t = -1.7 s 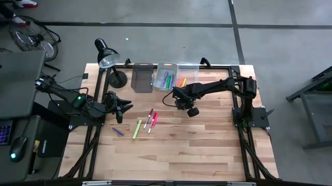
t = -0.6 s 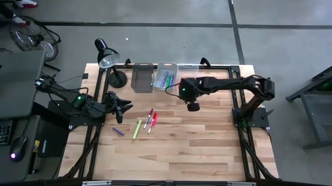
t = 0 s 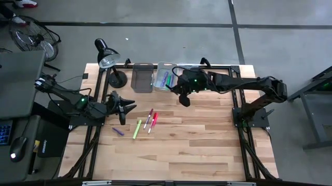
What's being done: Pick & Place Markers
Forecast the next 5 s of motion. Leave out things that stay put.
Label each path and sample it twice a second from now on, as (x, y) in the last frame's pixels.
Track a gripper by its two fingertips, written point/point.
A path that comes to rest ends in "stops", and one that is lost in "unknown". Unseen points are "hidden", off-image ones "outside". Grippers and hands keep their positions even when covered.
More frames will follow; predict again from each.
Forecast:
black-capped white pen: (172, 90) (167, 90) (164, 90) stops
robot's left gripper: (135, 101)/(136, 105) (142, 97)/(144, 101) (150, 92)/(151, 96) (160, 93)/(161, 100) (165, 95)/(165, 102) (165, 90)/(166, 97) (165, 89)/(166, 96) (166, 91)/(166, 94) stops
robot's right gripper: (172, 91)/(172, 90) (164, 91)/(164, 90) (164, 91)/(164, 90) (164, 91)/(164, 90) (163, 90)/(164, 88) (163, 90)/(163, 88) (162, 90)/(162, 88) (162, 90)/(162, 88) (162, 90)/(162, 88) (162, 91)/(162, 87) (166, 84)/(168, 78)

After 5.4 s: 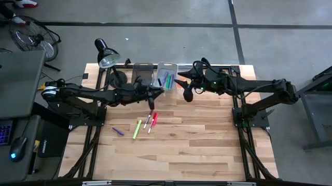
black-capped white pen: (162, 87) (153, 84) hidden hidden hidden hidden hidden (143, 84) stops
robot's left gripper: (164, 89)/(164, 90) (154, 86)/(155, 87) (145, 78)/(146, 78) (139, 74)/(141, 74) (140, 80)/(142, 80) (139, 80)/(141, 80) (139, 80)/(141, 80) (139, 80)/(141, 81) (141, 80)/(144, 81) (141, 82)/(144, 84) (132, 96)/(135, 98)
robot's right gripper: (175, 80)/(177, 74) (176, 82)/(178, 76) (176, 82)/(179, 76) (176, 82)/(179, 76) (176, 83)/(178, 77) (176, 85)/(179, 79) (176, 85)/(179, 79) (176, 85)/(179, 79) (177, 86)/(179, 80) (178, 89)/(180, 83) (178, 88)/(180, 83)

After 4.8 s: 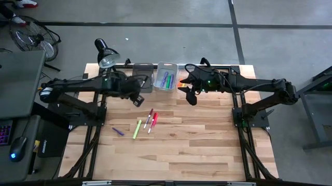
robot's left gripper: (135, 91)/(138, 93) (126, 110)/(128, 113) (117, 127)/(117, 130) (117, 131)/(116, 135) (118, 128)/(116, 135) (118, 129)/(116, 136) (119, 131)/(118, 134) (119, 132)/(118, 133) (128, 128)/(128, 129) (145, 113)/(145, 114) (167, 96)/(167, 98)
robot's right gripper: (178, 88)/(180, 83) (178, 90)/(180, 84) (178, 91)/(179, 85) (178, 92)/(179, 86) (179, 93)/(179, 86) (179, 93)/(180, 87) (179, 93)/(180, 87) (180, 94)/(180, 88) (183, 96)/(184, 90) (180, 101)/(181, 95) (178, 102)/(178, 97)

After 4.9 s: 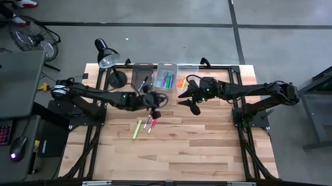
short purple marker: hidden hidden (175, 89) (176, 91) (176, 91) (176, 91) (176, 91) (176, 91) (177, 89) (181, 81) (187, 74)
robot's left gripper: (163, 98)/(164, 100) (174, 92)/(174, 93) (175, 91)/(176, 93) (176, 92)/(177, 93) (176, 92)/(177, 94) (176, 92)/(177, 94) (177, 92)/(177, 94) (176, 90)/(177, 94) (172, 88)/(173, 95) (152, 90)/(154, 95) (140, 94)/(142, 98)
robot's right gripper: (178, 103)/(178, 98) (175, 99)/(175, 93) (175, 95)/(175, 89) (178, 94)/(178, 88) (177, 95)/(176, 89) (174, 94)/(173, 88) (174, 92)/(174, 90) (174, 92)/(174, 91) (174, 89)/(174, 87) (177, 80)/(177, 78) (185, 68)/(186, 67)

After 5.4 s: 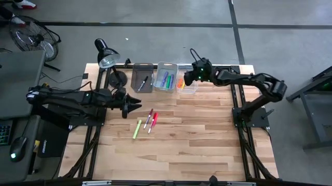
robot's left gripper: (141, 101)/(142, 105) (136, 103)/(137, 107) (134, 102)/(134, 107) (134, 103)/(134, 108) (134, 105)/(134, 110) (134, 105)/(134, 110) (134, 105)/(134, 110) (139, 110)/(140, 114) (150, 112)/(153, 115) (156, 114)/(161, 117) (158, 120)/(163, 123)
robot's right gripper: (184, 73)/(185, 72) (186, 76)/(187, 76) (186, 79)/(187, 79) (187, 80)/(189, 80) (186, 79)/(188, 79) (179, 81)/(180, 79) (174, 99)/(175, 96) (178, 101)/(179, 99) (193, 94)/(195, 93) (200, 93)/(202, 91) (201, 97)/(203, 95)

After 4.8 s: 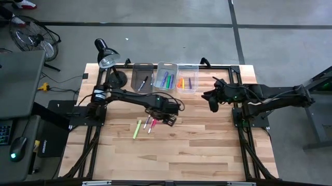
short pink marker: (155, 120) (155, 120) (155, 120) (155, 120) (156, 121) (158, 122) (157, 122) (157, 123) (157, 123) (164, 123) (170, 124)
robot's left gripper: (159, 118)/(164, 121) (157, 120)/(162, 123) (155, 118)/(160, 120) (156, 115)/(161, 118) (156, 116)/(161, 119) (157, 118)/(162, 120) (158, 120)/(163, 122) (157, 121)/(161, 124) (155, 122)/(158, 126) (156, 124)/(157, 126) (164, 121)/(165, 122)
robot's right gripper: (202, 96)/(203, 94) (202, 98)/(203, 95) (202, 99)/(203, 96) (202, 99)/(203, 96) (202, 99)/(203, 96) (202, 100)/(204, 97) (205, 101)/(207, 99) (206, 107)/(207, 104) (208, 110)/(210, 107) (209, 110)/(210, 106) (206, 115)/(207, 112)

